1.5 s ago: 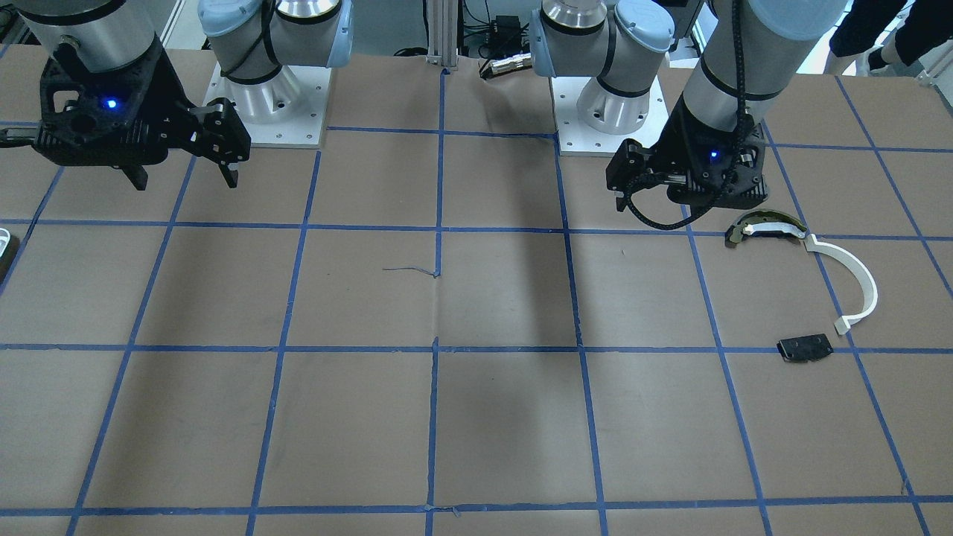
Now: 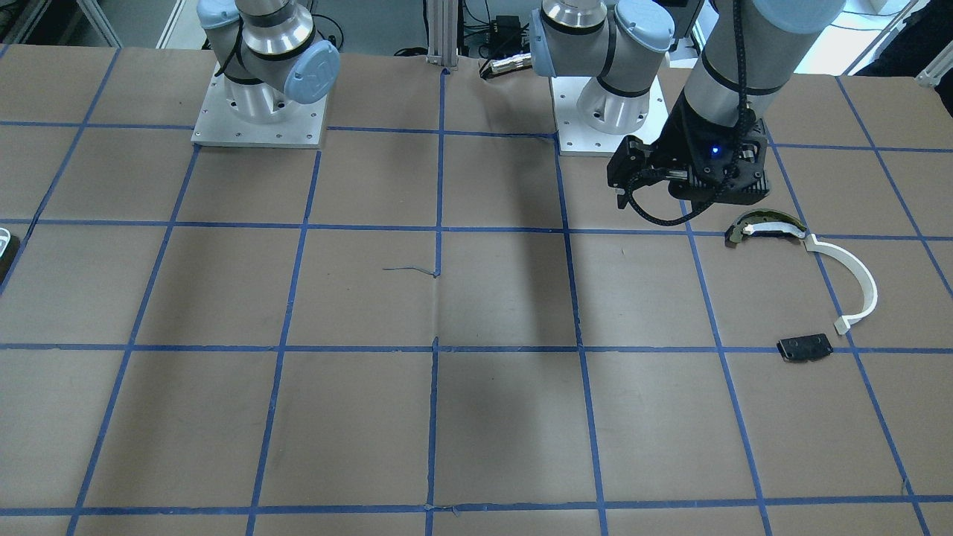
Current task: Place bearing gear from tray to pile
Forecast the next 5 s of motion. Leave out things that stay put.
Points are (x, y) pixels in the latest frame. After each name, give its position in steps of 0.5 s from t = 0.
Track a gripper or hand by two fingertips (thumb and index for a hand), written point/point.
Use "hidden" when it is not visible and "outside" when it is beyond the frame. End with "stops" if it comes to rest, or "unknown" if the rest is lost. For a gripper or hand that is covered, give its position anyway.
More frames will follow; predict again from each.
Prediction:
robot's right gripper: outside outside outside outside outside outside outside outside outside (232, 384)/(213, 385) (466, 319)/(451, 320)

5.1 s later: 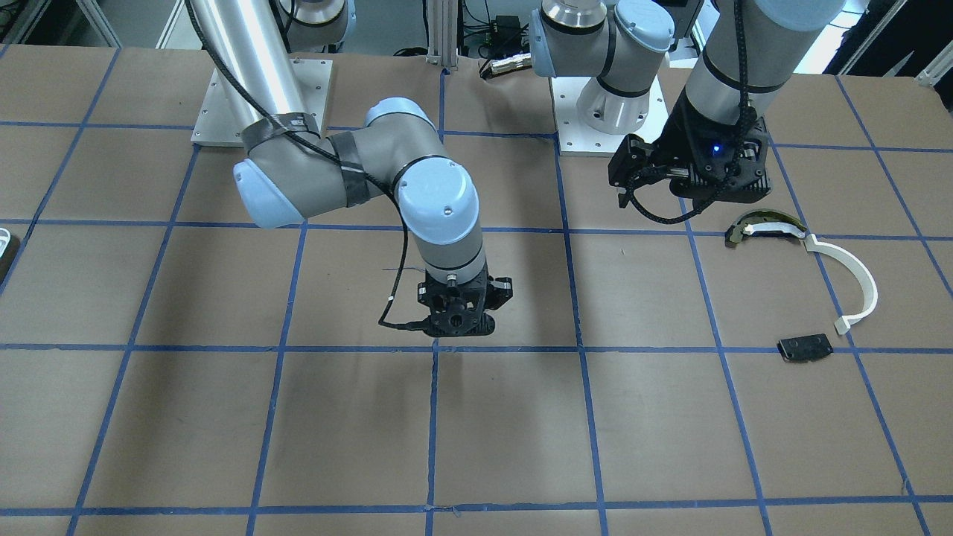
human hand: outside outside outside outside outside (918, 22)/(923, 33) (912, 24)/(918, 34) (869, 23)/(874, 34) (824, 21)/(829, 33) (810, 27)/(815, 40) (805, 36)/(811, 49)
robot's left gripper: (690, 210)/(623, 204) (690, 213)/(623, 207) (675, 238)/(609, 232) (585, 294)/(524, 283) (524, 323)/(470, 308) (513, 325)/(463, 309) (511, 324)/(465, 308) (507, 325)/(468, 311) (493, 324)/(481, 318) (512, 334)/(499, 329) (653, 351)/(638, 349)
robot's right gripper: (477, 313)/(462, 313) (477, 316)/(449, 317) (334, 343)/(272, 347) (87, 314)/(18, 321) outside outside outside outside outside outside outside

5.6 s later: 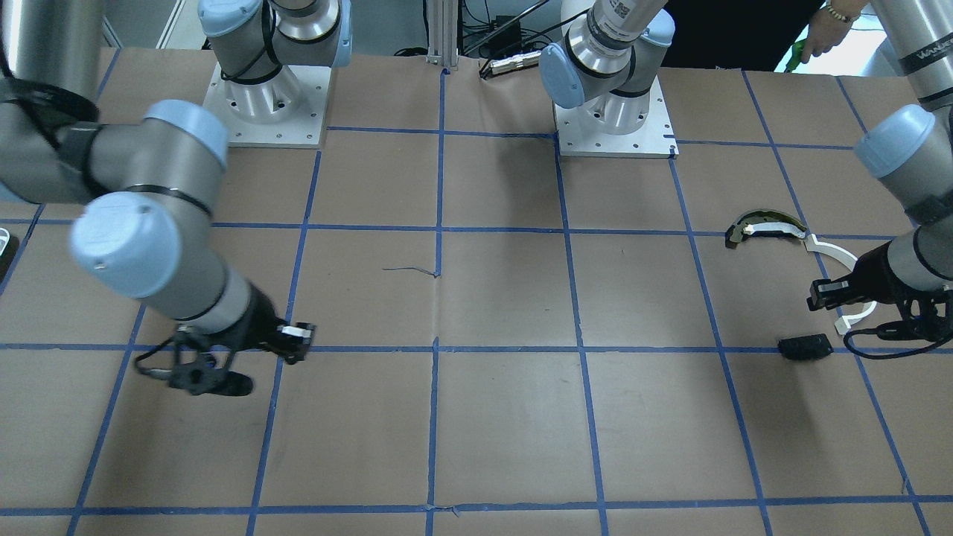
human hand: (800, 48)/(806, 61) (795, 47)/(801, 61) (791, 47)/(797, 60) (786, 46)/(792, 60) (751, 18)/(755, 30) (726, 8)/(732, 17) outside outside outside outside outside
robot's left gripper: (817, 307)/(804, 308) (812, 290)/(801, 291) (811, 293)/(801, 293) (815, 292)/(794, 293) (837, 302)/(790, 301) (746, 346)/(688, 340) (589, 341)/(532, 333) (506, 336)/(453, 323) (491, 325)/(441, 313) (487, 326)/(444, 315) (475, 326)/(453, 321)
robot's right gripper: (292, 353)/(277, 351) (458, 318)/(444, 315) (468, 310)/(454, 306) (419, 326)/(369, 313) (256, 281)/(188, 276) (265, 195)/(187, 196) (262, 182)/(183, 182) (224, 189)/(141, 188) (220, 191)/(139, 191) (231, 187)/(151, 188) (235, 186)/(155, 188)

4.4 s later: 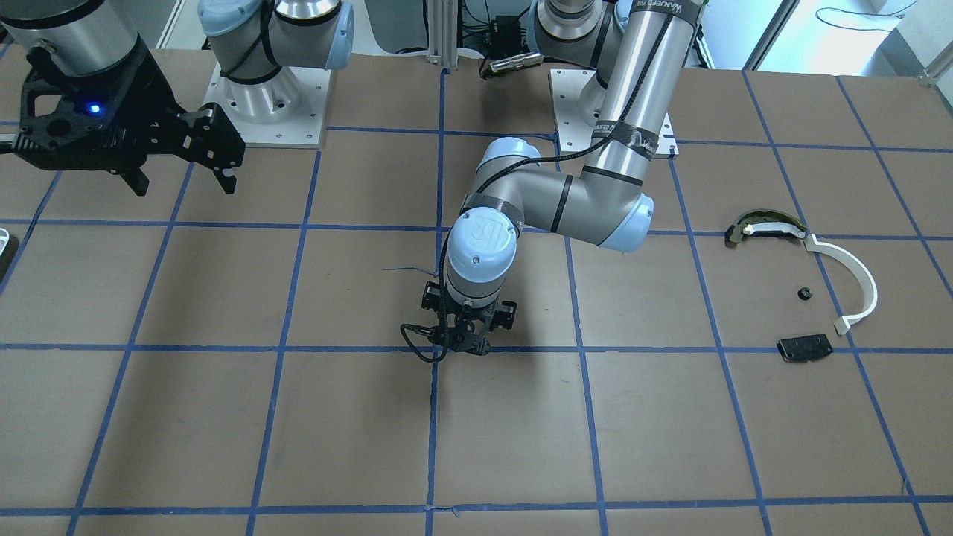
human hand: outside outside outside outside (707, 9)/(712, 19) outside outside outside (567, 12)/(560, 22) outside outside
robot's left gripper: (489, 326)/(443, 314) (475, 326)/(453, 321) (476, 330)/(462, 327) (574, 360)/(559, 359) (749, 339)/(735, 338) (807, 297)/(796, 296) (801, 288)/(790, 286) (798, 284)/(787, 283) (801, 287)/(789, 286) (808, 290)/(781, 288) (836, 294)/(786, 290)

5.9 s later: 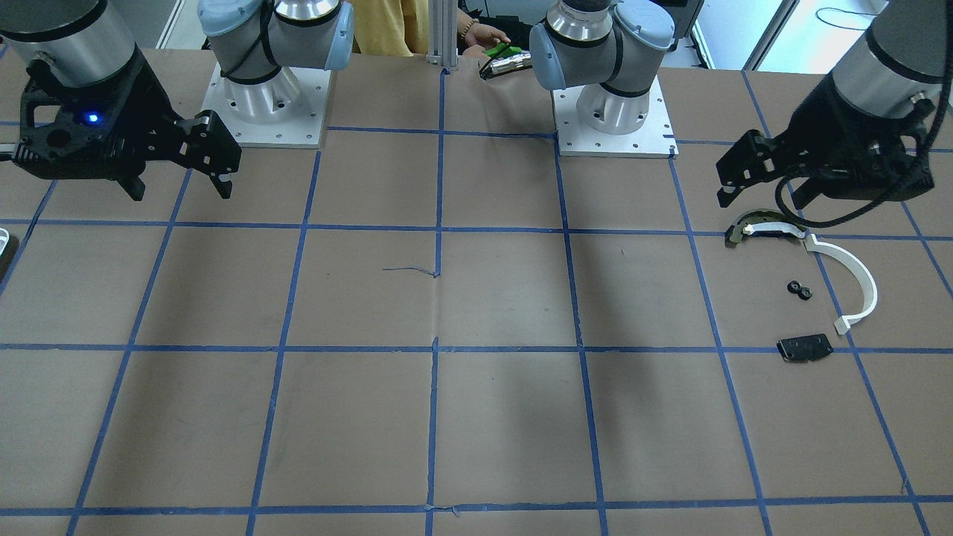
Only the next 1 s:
robot's left gripper: (791, 207)/(723, 205) (713, 212)/(645, 208) (699, 202)/(630, 200)

